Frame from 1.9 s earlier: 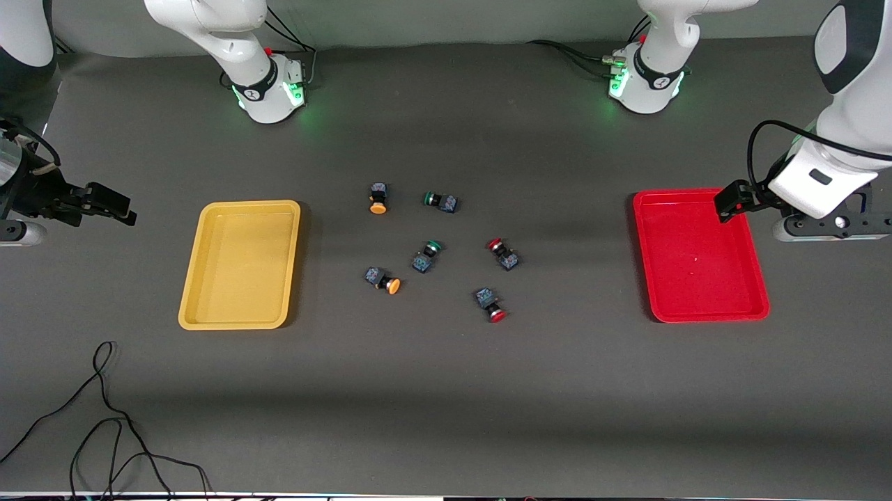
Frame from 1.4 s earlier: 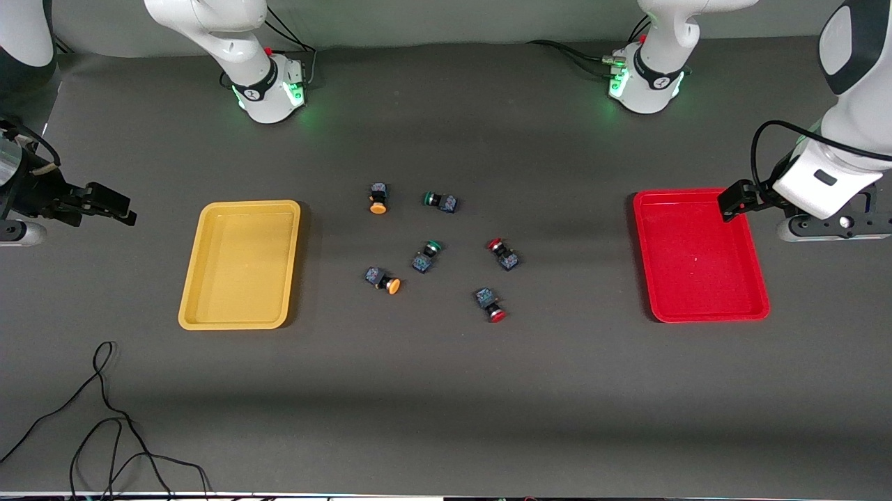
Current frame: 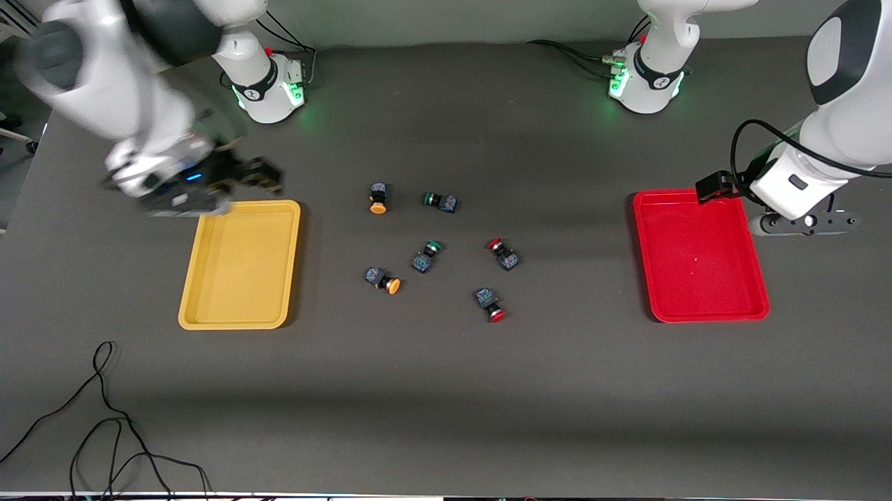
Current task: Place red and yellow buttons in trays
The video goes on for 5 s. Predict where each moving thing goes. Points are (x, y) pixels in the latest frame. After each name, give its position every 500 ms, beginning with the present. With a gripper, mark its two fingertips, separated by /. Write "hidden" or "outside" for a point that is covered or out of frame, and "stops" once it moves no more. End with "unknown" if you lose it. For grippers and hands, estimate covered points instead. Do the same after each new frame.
red push button: (503, 253) (503, 253) (503, 253) (503, 253) (503, 253) (503, 253) (508, 252) (594, 227) (683, 221) (673, 228) (663, 234)
robot's left gripper: (702, 200)/(754, 198) (644, 206)/(691, 200) (568, 231)/(610, 222) (515, 255)/(548, 238) (502, 263)/(529, 246) (497, 264)/(515, 253) (500, 263)/(513, 255) (595, 239)/(611, 231) (682, 226)/(699, 222) (663, 233)/(678, 230) (655, 242)/(680, 236)
robot's right gripper: (232, 192)/(278, 192) (329, 143)/(372, 145) (331, 152)/(371, 154) (347, 183)/(383, 184) (359, 202)/(391, 202) (367, 207)/(392, 208) (373, 210)/(387, 210) (362, 203)/(378, 204) (306, 223)/(324, 220) (194, 267)/(212, 259) (213, 286)/(228, 279)

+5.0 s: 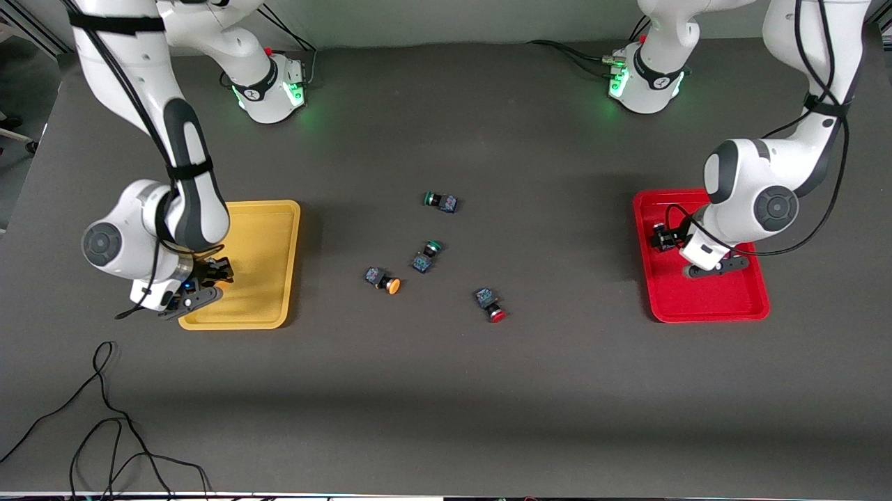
yellow push button: (382, 281) (382, 281) (382, 281) (382, 281) (382, 281) (382, 281) hidden hidden hidden hidden (239, 256)
red push button: (489, 305) (489, 305) (489, 305) (489, 305) (489, 305) hidden (690, 259) (706, 259) stops
robot's left gripper: (655, 242)/(683, 236) (631, 250)/(672, 237) (525, 289)/(561, 271) (486, 319)/(516, 300) (476, 315)/(496, 303) (514, 303)/(529, 295) (650, 271)/(669, 267) (713, 259)/(730, 259) (706, 261)/(724, 262) (725, 260)/(768, 261) (763, 210)/(821, 211)
robot's right gripper: (214, 286)/(229, 279) (216, 286)/(231, 282) (206, 290)/(241, 284) (266, 277)/(306, 270) (326, 280)/(362, 256) (347, 304)/(374, 276) (370, 303)/(394, 278) (373, 302)/(388, 286) (365, 291)/(376, 282) (297, 276)/(311, 271) (230, 268)/(243, 267)

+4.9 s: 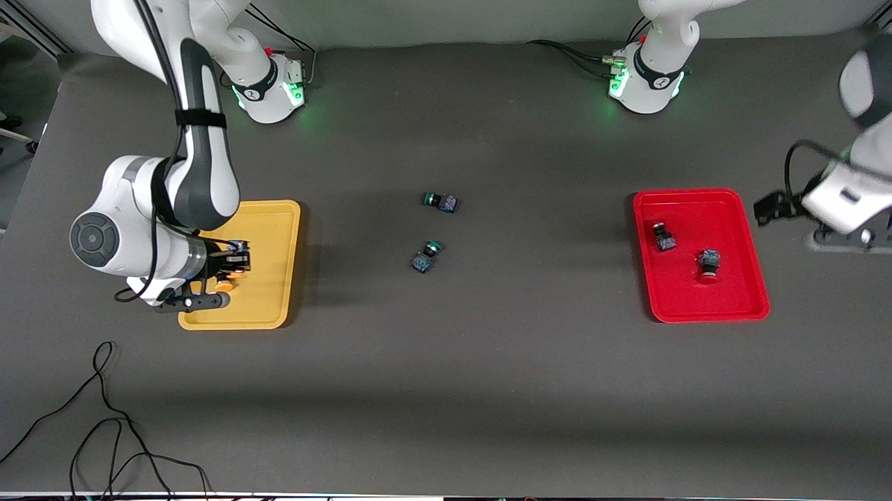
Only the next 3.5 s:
yellow push button: (237, 256) (246, 257) (256, 260) (263, 262) stops
robot's left gripper: (762, 224)/(818, 225) (755, 199)/(813, 201) (754, 192)/(814, 195) (750, 190)/(810, 189) (730, 194)/(789, 194) (751, 194)/(812, 192) (758, 193)/(819, 192) (763, 194)/(825, 194)
robot's right gripper: (234, 268)/(248, 267) (241, 265)/(253, 264) (246, 271)/(267, 269) (214, 278)/(251, 273) (187, 267)/(231, 261) (164, 254)/(213, 254) (126, 234)/(175, 234) (87, 212)/(135, 215)

